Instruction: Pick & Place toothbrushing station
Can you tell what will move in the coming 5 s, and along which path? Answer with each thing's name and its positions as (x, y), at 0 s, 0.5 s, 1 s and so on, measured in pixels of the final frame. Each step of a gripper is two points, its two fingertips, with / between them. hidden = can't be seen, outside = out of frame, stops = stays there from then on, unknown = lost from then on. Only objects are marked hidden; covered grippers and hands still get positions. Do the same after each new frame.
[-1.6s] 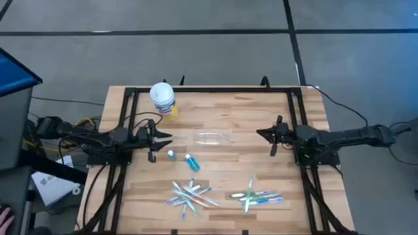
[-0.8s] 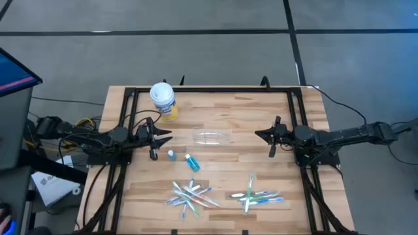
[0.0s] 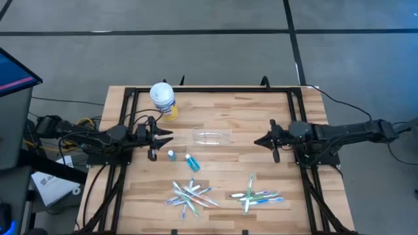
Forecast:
green and white toothbrush: (249, 194) (249, 194) (249, 194) (249, 194) (249, 194) (249, 194) (249, 194) (252, 194) (255, 193) (250, 186) (234, 166)
robot's right gripper: (254, 143)/(254, 143) (258, 167)/(258, 167) (258, 180)/(258, 180) (251, 184)/(251, 184) (252, 183)/(257, 179) (248, 181)/(256, 177) (249, 180)/(255, 177) (249, 179)/(254, 176) (251, 179)/(251, 179) (247, 173)/(247, 173) (229, 152)/(229, 152)

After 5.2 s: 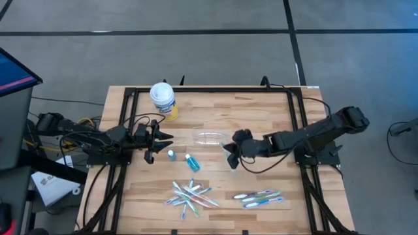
green and white toothbrush: (227, 157) (217, 143) (212, 135) (211, 133) (211, 133) (211, 134) (211, 134) (201, 128) stops
robot's left gripper: (174, 137)/(173, 142) (181, 140)/(181, 144) (198, 133)/(199, 138) (208, 128)/(210, 136) (211, 123)/(212, 130) (212, 127)/(212, 128) (212, 128)/(212, 129) (200, 123)/(200, 123) stops
robot's right gripper: (223, 146)/(223, 146) (213, 133)/(213, 133) (210, 127)/(210, 127) (210, 126)/(210, 126) (210, 126)/(210, 126) (210, 126)/(210, 126) (211, 127)/(211, 127) stops

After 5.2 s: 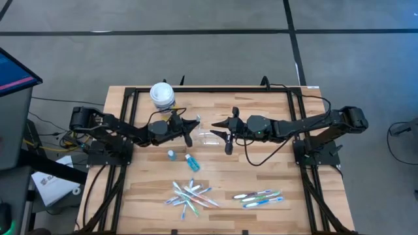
robot's left gripper: (199, 121)/(199, 121) (199, 123)/(199, 123) (199, 123)/(199, 123) (198, 122)/(198, 123) (198, 124)/(199, 124) (197, 123)/(200, 126) (197, 123)/(199, 128) (195, 135)/(197, 140) (194, 150)/(195, 155) (191, 169)/(190, 175) (179, 192)/(177, 197)
robot's right gripper: (210, 130)/(212, 126) (210, 130)/(212, 126) (210, 130)/(212, 126) (210, 130)/(212, 125) (210, 131)/(212, 126) (211, 131)/(212, 126) (211, 131)/(212, 126) (211, 135)/(212, 130) (215, 151)/(215, 146) (221, 165)/(221, 159) (221, 164)/(221, 159)

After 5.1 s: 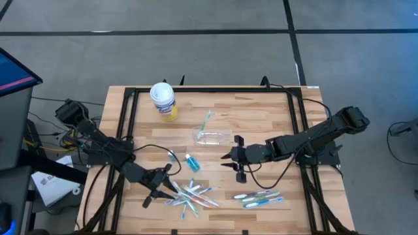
small blue mouthwash bottle: (172, 155) (172, 155) (172, 155) (171, 155) (168, 154) (165, 154) stops
robot's left gripper: (178, 193)/(175, 198) (175, 192)/(173, 197) (176, 192)/(174, 197) (177, 190)/(175, 195) (175, 189)/(174, 194) (174, 191)/(173, 192) (174, 191)/(174, 191) (176, 185)/(176, 185) (173, 187)/(172, 192) stops

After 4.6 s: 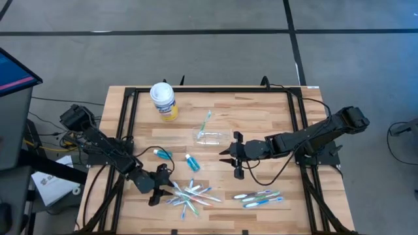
orange and white toothbrush: (193, 198) (192, 199) (191, 199) (192, 197) (199, 189) (205, 180) (213, 170) (222, 168) (223, 166) stops
robot's left gripper: (174, 187)/(172, 195) (173, 188)/(172, 194) (175, 190)/(174, 196) (174, 194)/(174, 194) (178, 187)/(178, 187) (187, 174)/(187, 174) (194, 163)/(194, 163) (206, 160)/(206, 160) (209, 155)/(209, 155) stops
robot's right gripper: (219, 160)/(220, 155) (219, 160)/(220, 155) (219, 160)/(220, 155) (219, 160)/(220, 155) (218, 163)/(218, 157) (217, 162)/(217, 157) (216, 158)/(216, 153) (217, 158)/(217, 153) (219, 159)/(219, 155) (220, 160)/(220, 155) (212, 166)/(212, 162)

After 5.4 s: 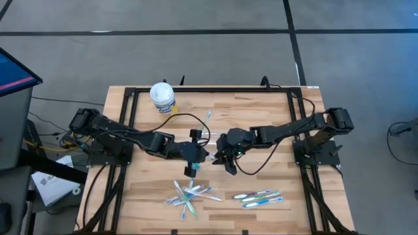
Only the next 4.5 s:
orange and white toothbrush: (223, 163) (222, 162) (220, 158) (221, 146) (224, 132) (222, 127) (224, 126) (228, 126) (226, 127) (225, 129)
robot's left gripper: (209, 153)/(209, 153) (209, 153)/(208, 154) (207, 144)/(207, 149) (199, 141)/(200, 145) (194, 139)/(195, 143) stops
robot's right gripper: (213, 163)/(212, 160) (212, 161)/(212, 160) (211, 157)/(211, 156) (217, 141)/(217, 141) (221, 125)/(221, 125) (220, 120)/(220, 120) (219, 122)/(219, 121) (226, 120)/(226, 120) (223, 123)/(223, 122) (223, 123)/(223, 122)

